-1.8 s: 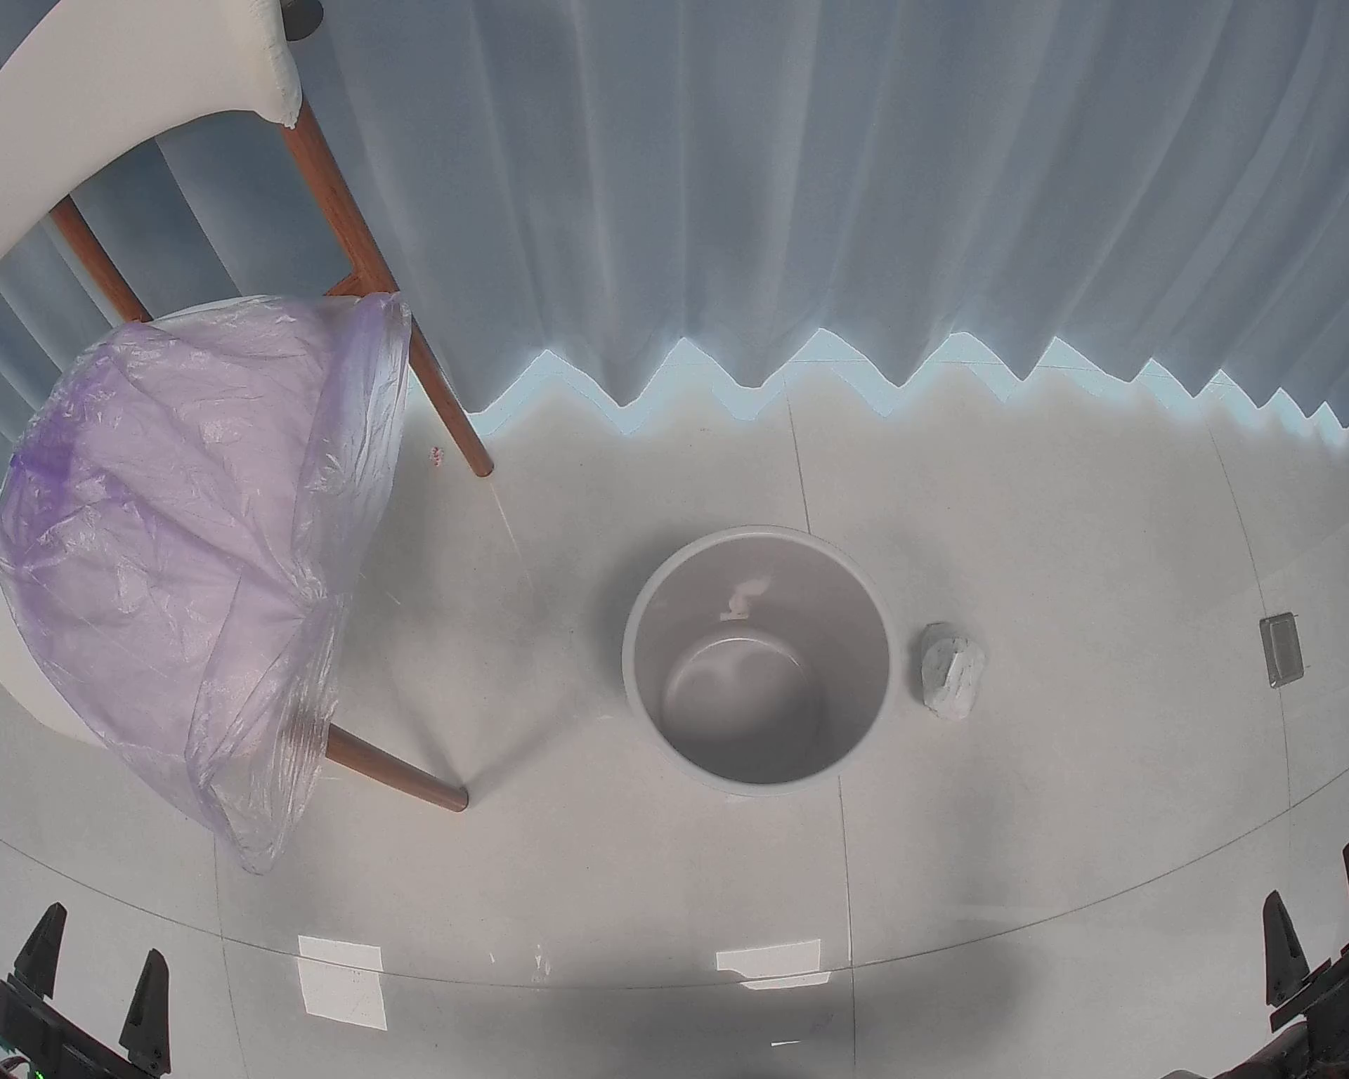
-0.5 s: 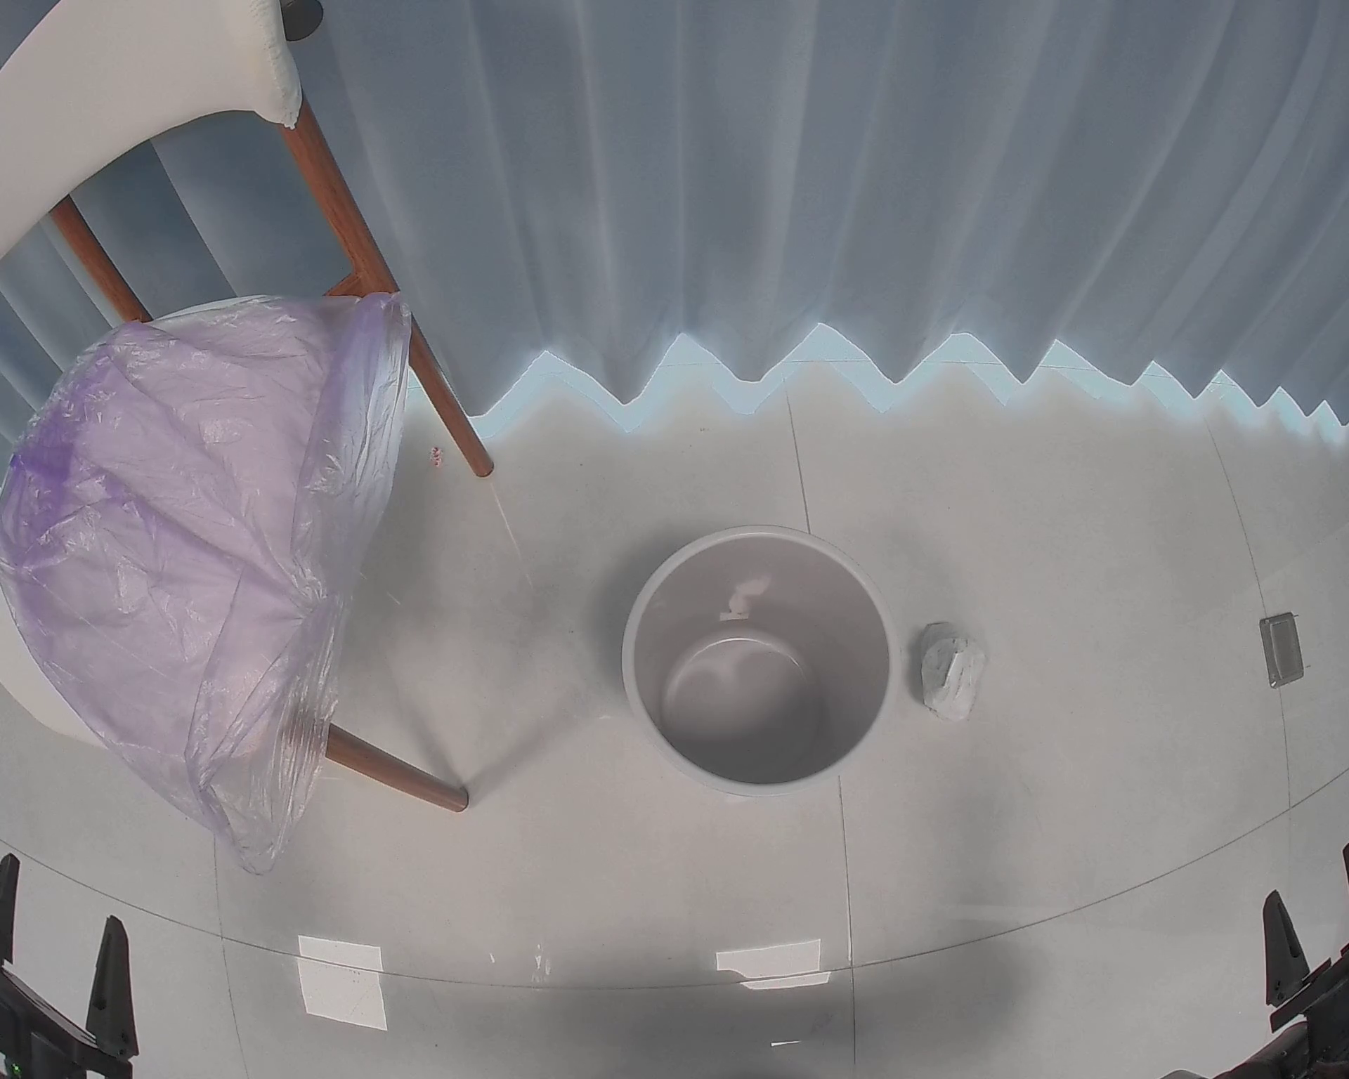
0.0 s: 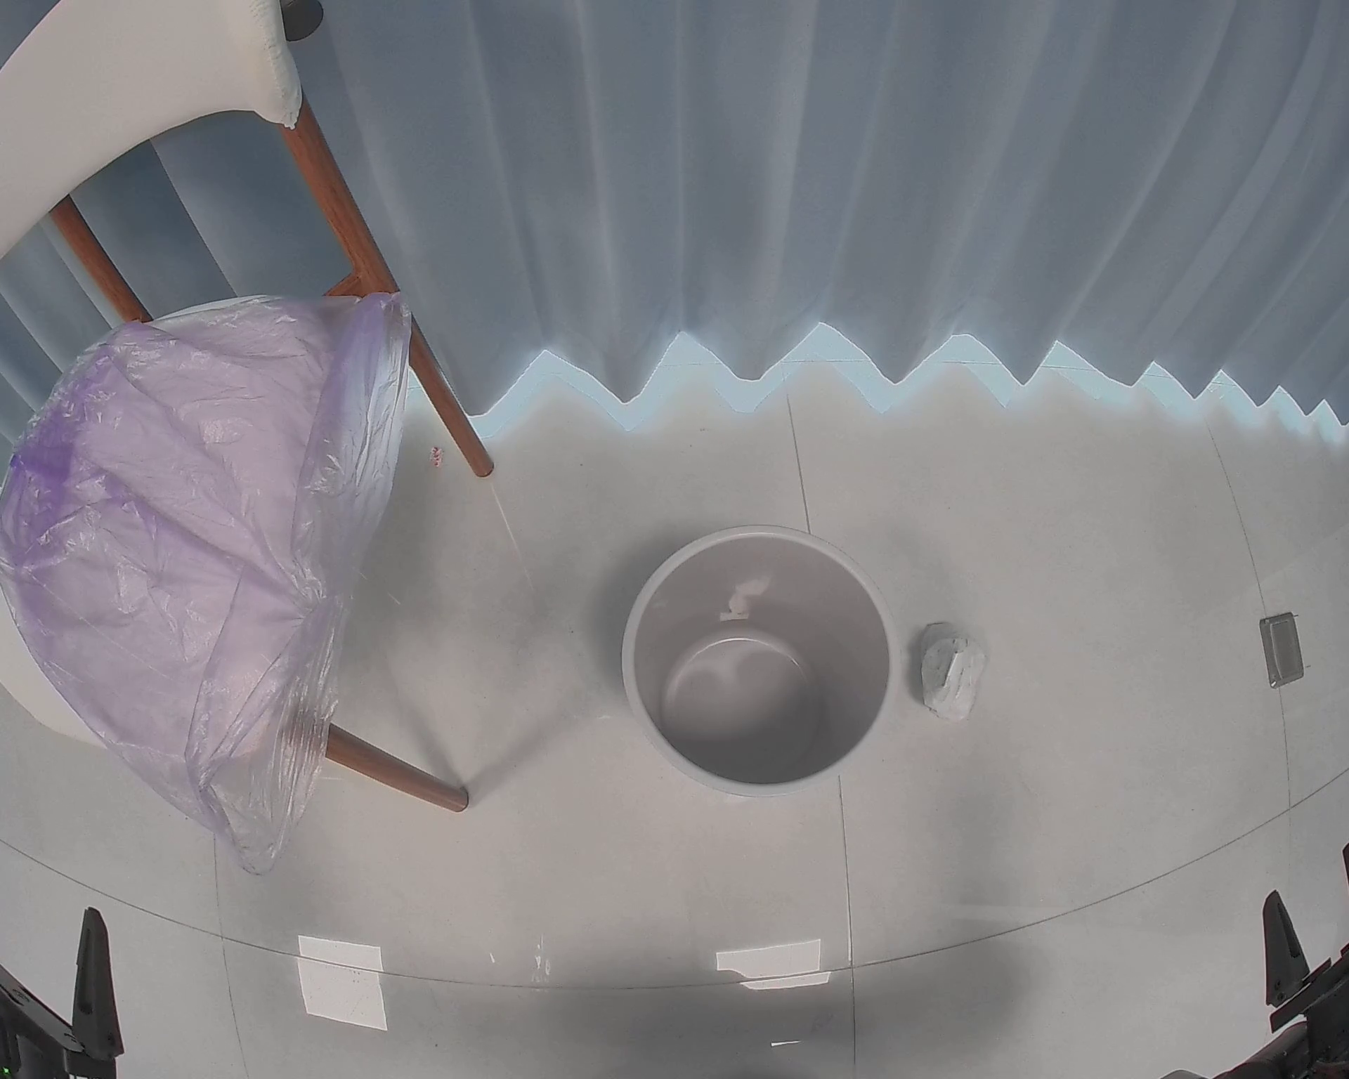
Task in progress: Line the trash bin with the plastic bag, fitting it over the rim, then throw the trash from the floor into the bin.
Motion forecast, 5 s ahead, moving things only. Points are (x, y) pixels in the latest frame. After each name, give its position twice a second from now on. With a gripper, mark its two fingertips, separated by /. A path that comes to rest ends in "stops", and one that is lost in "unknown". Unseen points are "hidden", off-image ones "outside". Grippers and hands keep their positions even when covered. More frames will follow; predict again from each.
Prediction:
robot's left gripper: outside/(93, 912) outside/(125, 946) (15, 851)/(176, 989) (13, 878)/(193, 1029) (11, 886)/(193, 1042) outside/(166, 1031) (14, 829)/(190, 1027) (52, 775)/(210, 994) (64, 674)/(194, 884) (144, 680)/(251, 888) (216, 650)/(300, 856)

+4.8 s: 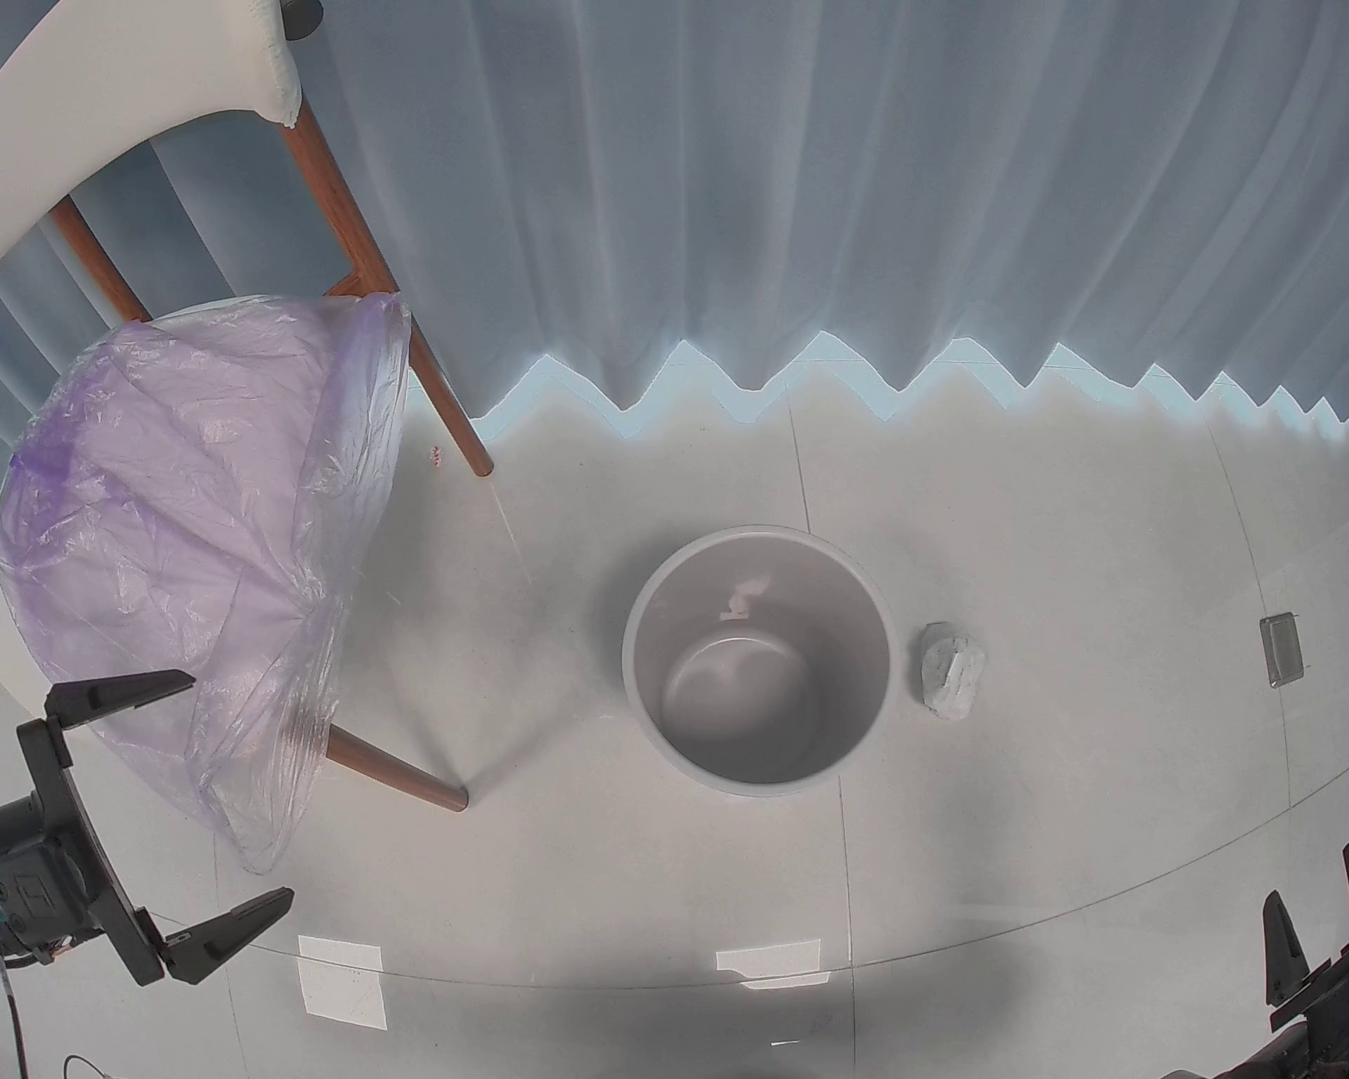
robot's left gripper: (193, 684)/(284, 888) (262, 625)/(340, 830) (289, 564)/(366, 750) (293, 539)/(375, 713) (299, 521)/(393, 678) (291, 548)/(393, 680) (315, 533)/(412, 660) (292, 527)/(382, 648) (286, 527)/(375, 647) (325, 593)/(330, 600) (306, 573)/(311, 578)

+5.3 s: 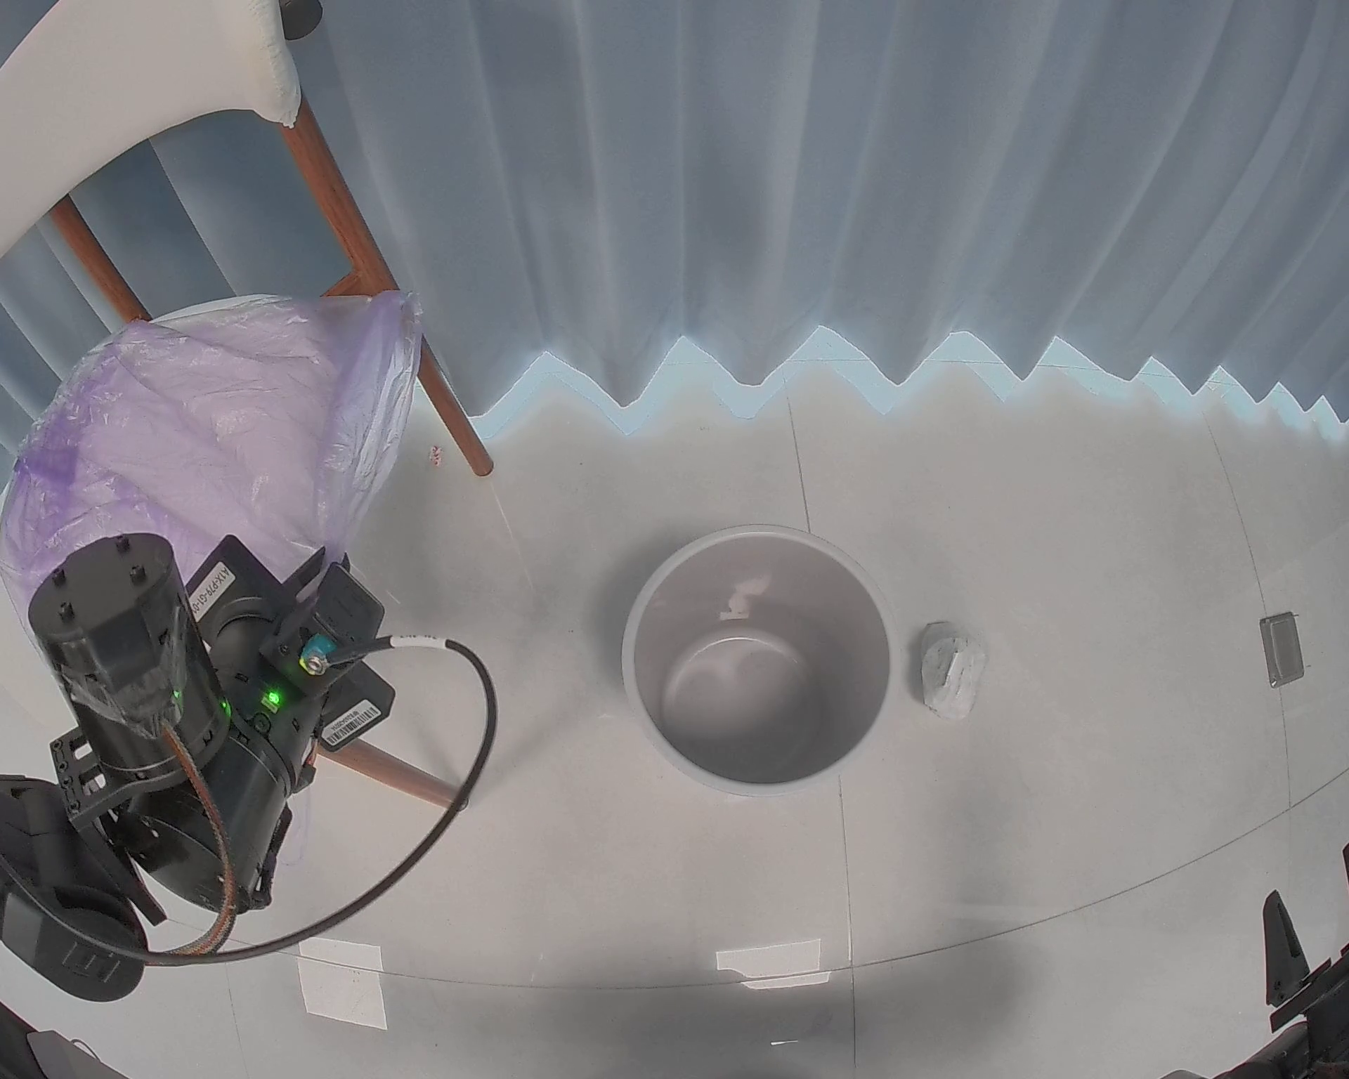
purple plastic bag: (215, 542) (223, 546) (232, 558) (242, 569) (252, 572) (261, 575) (282, 586) (312, 544) (391, 544) (481, 571) (539, 615)
robot's left gripper: (335, 559)/(340, 565) (357, 585)/(364, 590) (358, 633)/(365, 637) (376, 643)/(383, 647) (413, 674)/(419, 678) (384, 662)/(389, 667) (393, 681)/(397, 686) (376, 431)/(379, 432) (497, 405)/(501, 406) (665, 480)/(670, 485) (717, 530)/(721, 537)

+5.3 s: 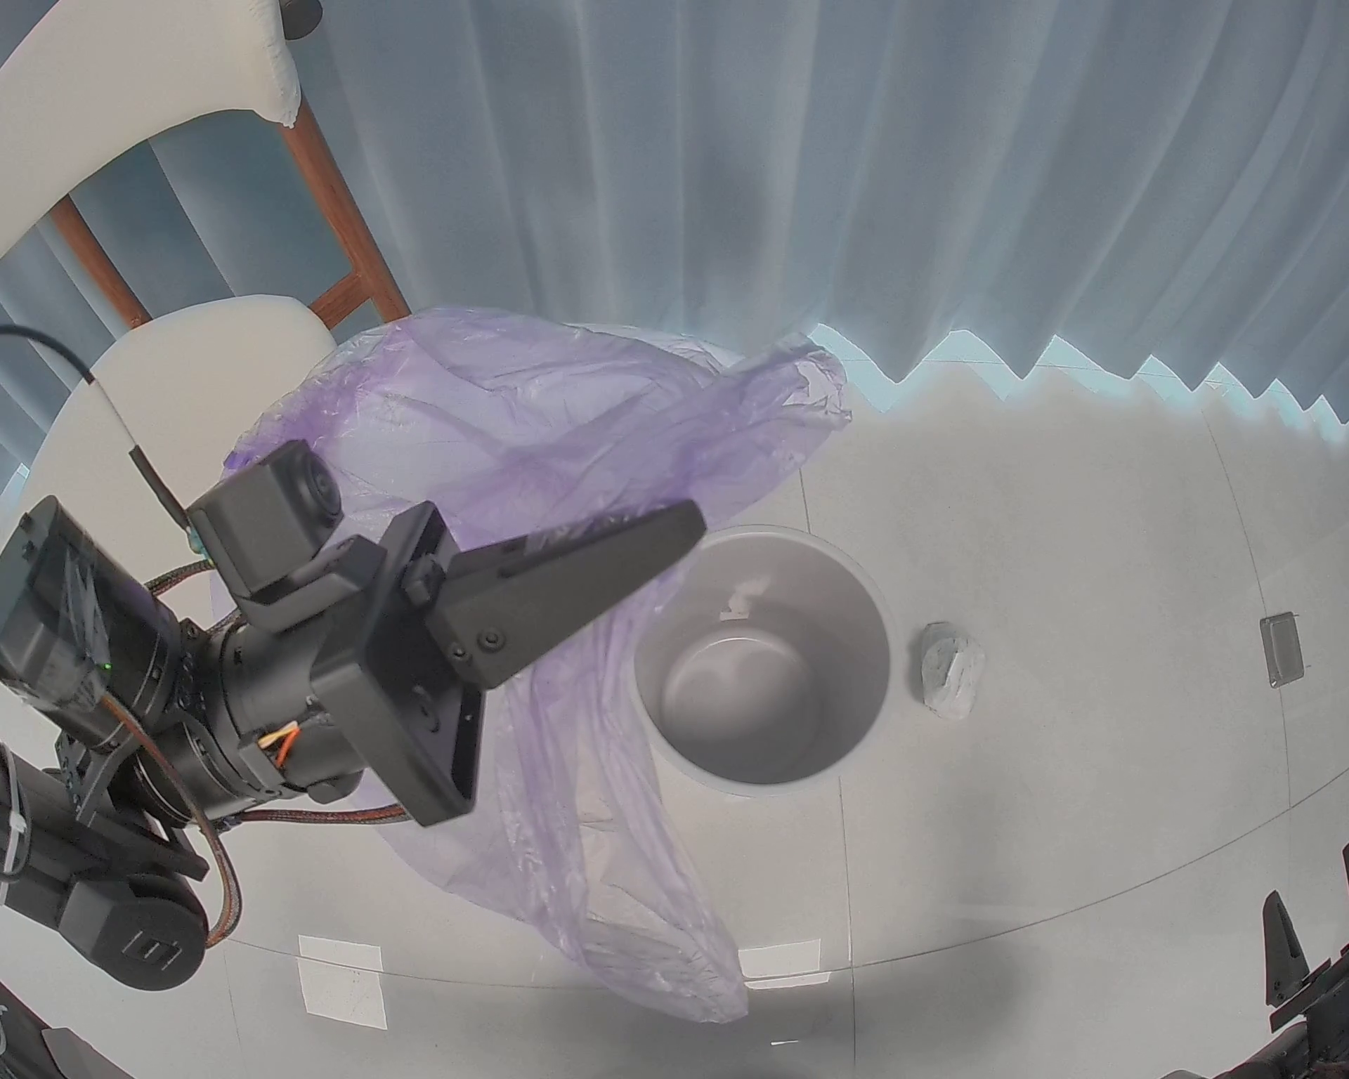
purple plastic bag: (531, 620) (529, 665) (535, 721) (526, 732) (527, 719) (543, 694) (548, 742) (553, 778) (554, 768) (556, 758) (546, 768)
robot's left gripper: (687, 517)/(690, 523) (689, 544)/(693, 551) (720, 637)/(724, 647) (711, 692)/(714, 703) (705, 703)/(708, 715) (655, 772)/(656, 784) (583, 694)/(586, 701) (554, 603)/(557, 610) (521, 586)/(525, 592) (515, 632)/(520, 636) (470, 705)/(474, 709)

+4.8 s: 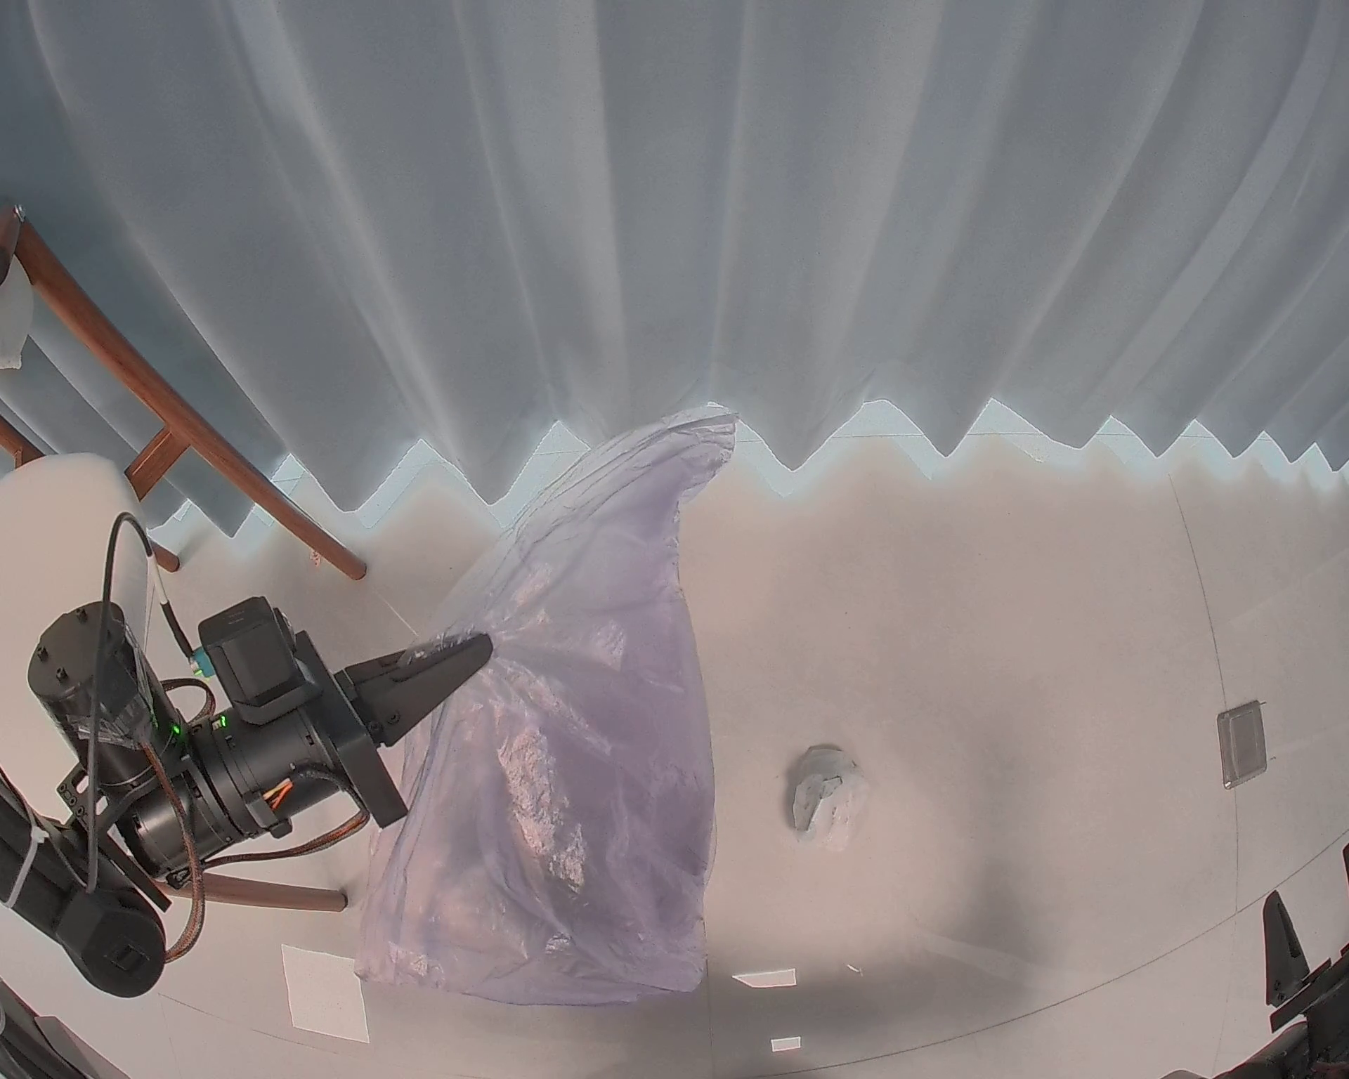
purple plastic bag: (556, 752) (530, 781) (505, 773) (502, 781) (504, 788) (506, 795) (508, 795) (511, 794) (516, 797) stops
robot's left gripper: (481, 645)/(485, 649) (427, 714)/(431, 719) (401, 692)/(405, 697) (404, 715)/(409, 720) (443, 774)/(447, 779) (410, 769)/(415, 773) (408, 761)/(413, 765) (408, 751)/(413, 755) (413, 757)/(418, 762) (426, 774)/(431, 779) (423, 769)/(428, 774)
robot's right gripper: (1274, 898)/(1346, 855) (1274, 898)/(1346, 855) (1274, 898)/(1346, 855) (1274, 898)/(1346, 855) (1273, 899)/(1346, 855) (1314, 866)/outside (1266, 839)/(1299, 798) (1124, 872)/(1170, 837) (990, 848)/(1057, 818) (896, 749)/(976, 741) (783, 624)/(872, 636)

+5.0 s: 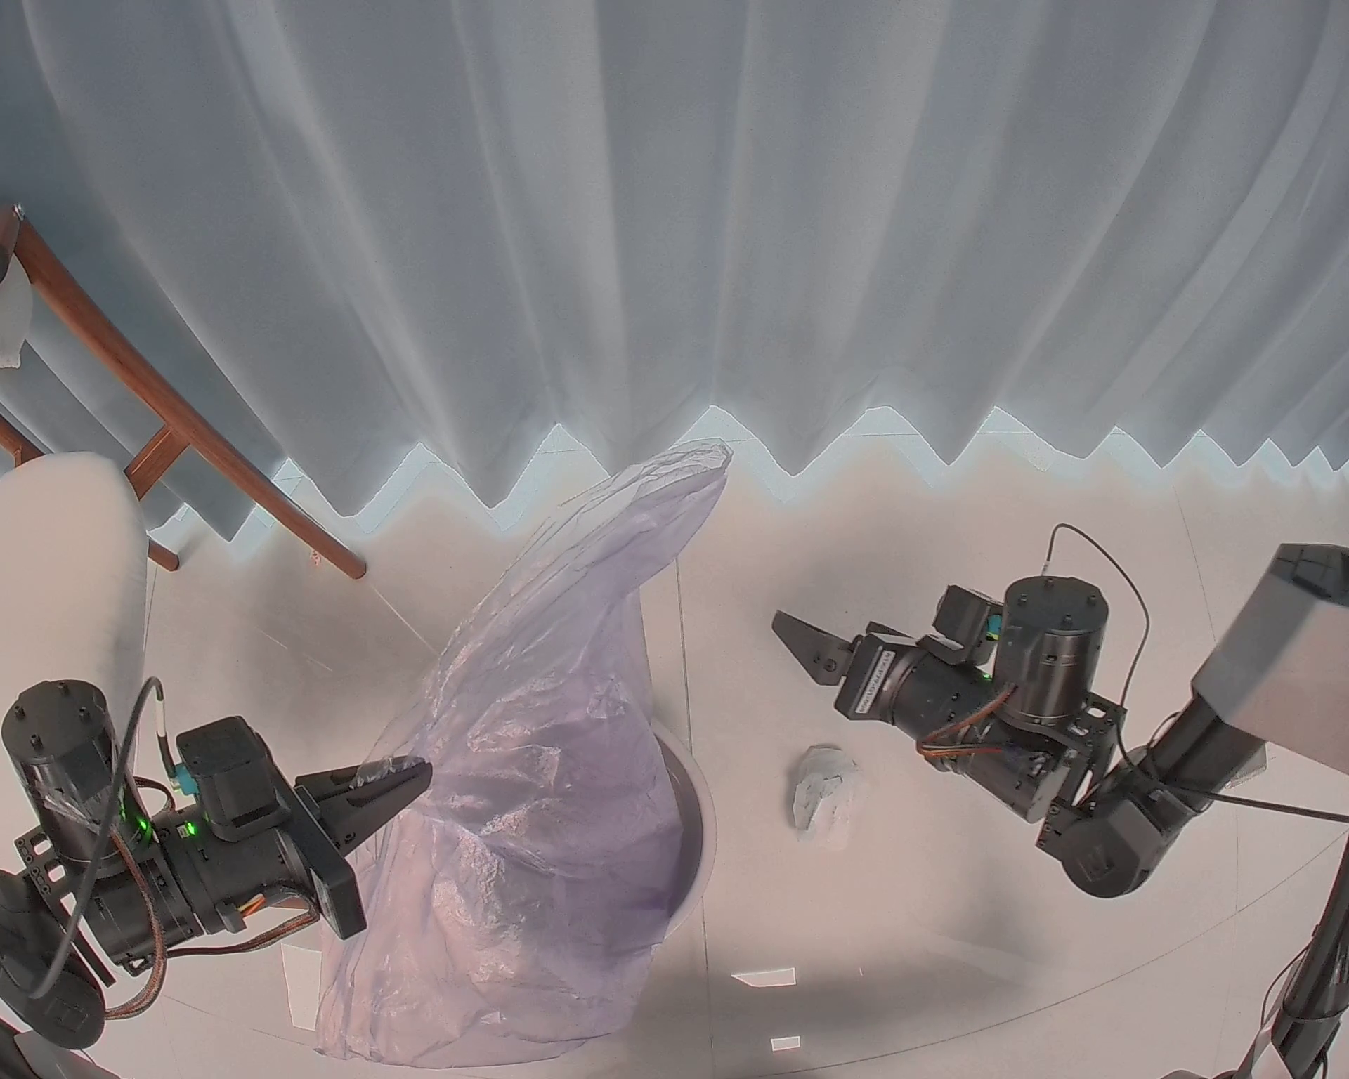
purple plastic bag: (523, 805) (515, 810) (507, 815) (501, 817) (499, 815) (496, 812) (510, 780) (521, 780) (522, 792) (553, 794) (587, 799)
robot's left gripper: (423, 769)/(428, 774) (420, 751)/(425, 757) (415, 748)/(421, 753) (410, 745)/(415, 750) (421, 735)/(426, 740) (427, 728)/(432, 733) (426, 734)/(431, 739) (427, 776)/(432, 781) (420, 781)/(425, 786) (452, 826)/(456, 832) (490, 901)/(493, 908)
robot's right gripper: (783, 624)/(872, 636) (738, 616)/(752, 617) (608, 788)/(614, 786) (559, 909)/(565, 907) (605, 954)/(611, 952) (481, 1048)/(486, 1045) (479, 909)/(485, 908) (499, 887)/(505, 886) (446, 1050)/(452, 1046) (733, 701)/(739, 702) (853, 678)/(919, 693)

